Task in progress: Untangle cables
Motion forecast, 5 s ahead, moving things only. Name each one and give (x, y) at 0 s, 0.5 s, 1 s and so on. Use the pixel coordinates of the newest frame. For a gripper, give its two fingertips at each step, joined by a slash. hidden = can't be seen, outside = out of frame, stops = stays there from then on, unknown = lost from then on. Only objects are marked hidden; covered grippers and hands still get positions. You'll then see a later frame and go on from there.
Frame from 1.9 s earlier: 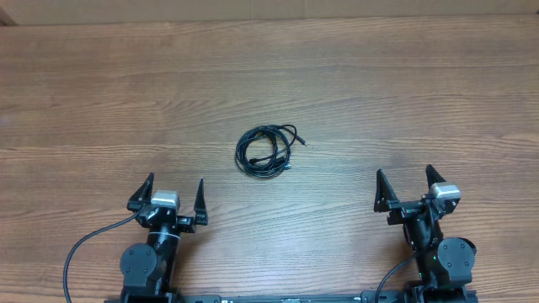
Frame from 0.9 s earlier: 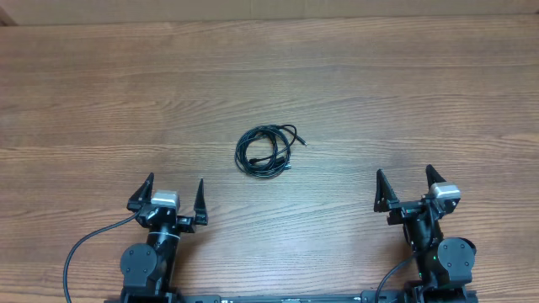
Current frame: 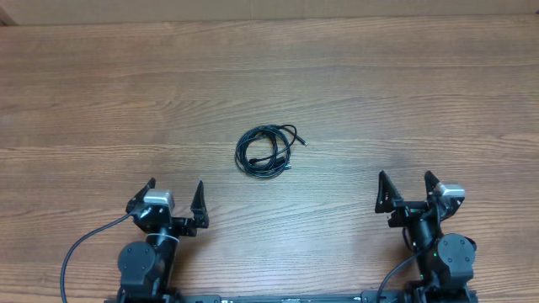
short black USB cable: (267, 150) (267, 150) (267, 150) (267, 150) (267, 150) (269, 150) (272, 150) (275, 150) (285, 141) stops
black cable with silver plug: (264, 152) (264, 152) (264, 152) (264, 152) (264, 152) (267, 152) (269, 152) (272, 152) (283, 143) (286, 143) (279, 145)
black cable with black plugs: (265, 151) (265, 151) (265, 151) (265, 151) (265, 151) (267, 151) (270, 151) (273, 151) (284, 142) stops
robot's left gripper: (155, 181)/(200, 183) (152, 165)/(198, 167) (157, 164)/(203, 165) (159, 131)/(205, 131) (193, 127)/(234, 128) (223, 140)/(254, 146) (232, 150)/(249, 153) (249, 146)/(249, 146) (270, 128)/(270, 128) (278, 129)/(278, 129) (276, 130)/(276, 130)
robot's right gripper: (384, 174)/(424, 174) (388, 169)/(429, 171) (387, 158)/(431, 165) (371, 132)/(411, 138) (344, 132)/(385, 131) (327, 127)/(365, 124) (326, 128)/(364, 126) (321, 131)/(358, 131) (308, 135)/(337, 137) (294, 141)/(320, 141) (314, 136)/(315, 136)

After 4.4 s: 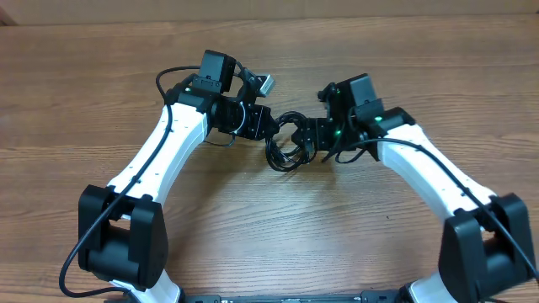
short black USB cable: (289, 141) (288, 143) (287, 145) (286, 146) (286, 146) (286, 146) (286, 147) (285, 147) (288, 145) (298, 138) (302, 133)
black cable with silver plug: (287, 143) (281, 145) (274, 146) (268, 148) (266, 150) (266, 150) (266, 150) (266, 150) (270, 149) (279, 146) (281, 143)
black cable with black plugs: (288, 142) (285, 144) (281, 147) (278, 149) (277, 150) (277, 150) (277, 150) (276, 150) (280, 148) (290, 144) (293, 139)
robot's left gripper: (277, 129)/(277, 129) (278, 129)/(278, 129) (252, 136)/(252, 136) (211, 126)/(213, 126) (215, 121)/(251, 118) (246, 122)/(275, 126) (256, 132)/(278, 135) (266, 139)/(275, 140) (270, 144)/(270, 144) (288, 126)/(288, 126) (294, 117)/(294, 117)
robot's right gripper: (296, 139)/(322, 138) (309, 135)/(316, 136) (346, 148)/(346, 148) (369, 115)/(378, 118) (330, 115)/(362, 122) (329, 118)/(361, 124) (331, 121)/(364, 127) (331, 121)/(364, 127) (330, 122)/(365, 129) (323, 125)/(362, 127) (312, 131)/(347, 130)

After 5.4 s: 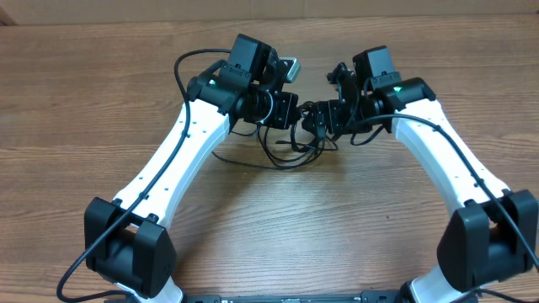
short black USB cable: (302, 133) (302, 130) (313, 119) (299, 136) (296, 136) (296, 136) (295, 137) (294, 139) (295, 138) (301, 120) (302, 124)
black cable with silver plug: (280, 142) (281, 140) (291, 128) (283, 140) (281, 141) (281, 141) (281, 141) (280, 143) (280, 144) (280, 131) (282, 134)
black cable with black plugs: (294, 139) (294, 136) (305, 125) (293, 139) (291, 140) (291, 140) (291, 140) (290, 142) (290, 143) (293, 130) (294, 133)
robot's left gripper: (299, 116)/(299, 116) (293, 115)/(293, 115) (258, 107)/(259, 107) (237, 120)/(248, 120) (242, 106)/(276, 106) (261, 125)/(290, 127) (257, 134)/(274, 137) (261, 139)/(269, 141) (279, 130)/(279, 130) (296, 105)/(296, 105) (303, 108)/(303, 108)
robot's right gripper: (306, 125)/(334, 123) (321, 127)/(321, 127) (349, 127)/(349, 127) (345, 136)/(349, 137) (344, 135)/(364, 138) (343, 135)/(365, 137) (343, 135)/(365, 138) (343, 137)/(366, 140) (333, 129)/(362, 133) (312, 123)/(336, 125) (311, 113)/(327, 115)

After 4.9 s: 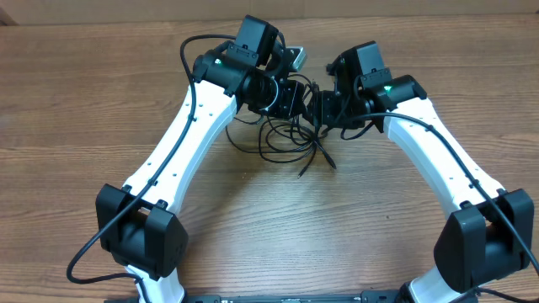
short black USB cable: (302, 124) (304, 127) (346, 123) (352, 130) (335, 144) (332, 146) (332, 146) (331, 129) (330, 107) (327, 89) (316, 89)
black cable with silver plug: (281, 134) (284, 134) (320, 128) (328, 132) (317, 140) (315, 142) (315, 142) (312, 135) (308, 125) (304, 118) (299, 117)
black cable with black plugs: (294, 133) (296, 134) (336, 126) (344, 132) (330, 143) (328, 146) (328, 146) (325, 138) (321, 128) (317, 120) (312, 121)
robot's left gripper: (302, 108)/(303, 108) (295, 111)/(295, 111) (226, 108)/(226, 108) (225, 107)/(225, 107) (229, 107)/(236, 106) (266, 94)/(297, 98) (302, 120)/(329, 130) (314, 141)/(314, 141) (315, 65)/(316, 65) (312, 22)/(312, 22) outside
robot's right gripper: (308, 114)/(326, 116) (326, 118)/(327, 118) (381, 126)/(381, 126) (339, 131)/(339, 131) (332, 144)/(340, 143) (368, 106)/(406, 120) (395, 112)/(431, 132) (396, 112)/(433, 133) (374, 110)/(409, 125) (331, 106)/(366, 110) (320, 127)/(354, 122)

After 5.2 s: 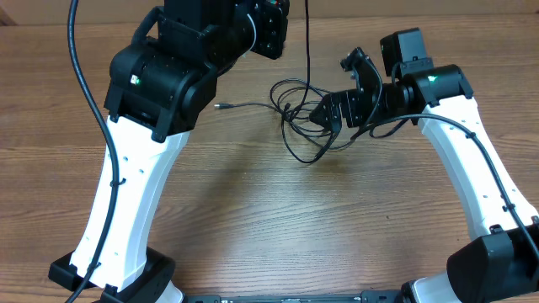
short black USB cable: (312, 88) (314, 89) (316, 90) (330, 78) (356, 44) (440, 50) (501, 72) (504, 102) (508, 119) (488, 121) (476, 123)
black cable with silver plug: (296, 117) (296, 117) (296, 117) (303, 116) (316, 114) stops
black cable with black plugs: (310, 121) (310, 121) (310, 121) (317, 119) (331, 114) stops
robot's left gripper: outside outside (283, 8)/(283, 8) (250, 30)/(260, 32) (253, 47)/(257, 47) (247, 55)/(255, 57) (188, 86)/(208, 87) (171, 89)/(191, 87) (161, 150)/(183, 148) (144, 141)/(173, 130) (154, 137)/(189, 127)
robot's right gripper: (313, 116)/(345, 109) (294, 95)/(320, 81) (304, 95)/(304, 95) (342, 70)/(342, 70) outside outside outside outside outside (463, 49)/(496, 74) (354, 84)/(391, 88)

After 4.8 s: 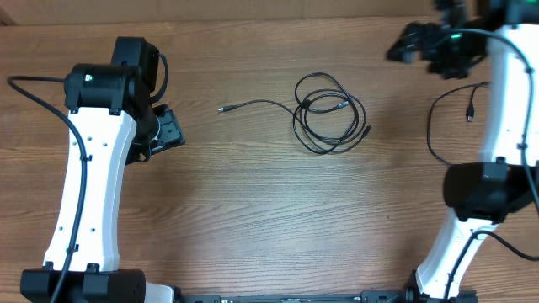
black cable with silver plug: (316, 117) (316, 117) (316, 117) (315, 118) (305, 115) (265, 103) (247, 106) (239, 114) (237, 117) (236, 121) (236, 123)
black cable with black plugs: (329, 116) (329, 116) (329, 116) (329, 116) (322, 116) (292, 113) (281, 121) (276, 125) (273, 128) (271, 131) (269, 133)
robot's left gripper: (142, 155)/(173, 144) (184, 112)/(218, 107) (265, 98)/(293, 104) (287, 132)/(312, 136) (279, 128)/(279, 128) (209, 75)/(209, 75) (173, 75)/(173, 75) (164, 85)/(164, 85) (164, 88)/(164, 88) stops
robot's right gripper: (387, 60)/(423, 71) (331, 108)/(370, 110) (374, 106)/(415, 116) (382, 101)/(424, 113) (381, 101)/(423, 112) (349, 100)/(386, 106) (314, 108)/(350, 108) (268, 135)/(300, 127) (239, 125)/(271, 117) (244, 138)/(271, 134) (266, 143)/(266, 143)

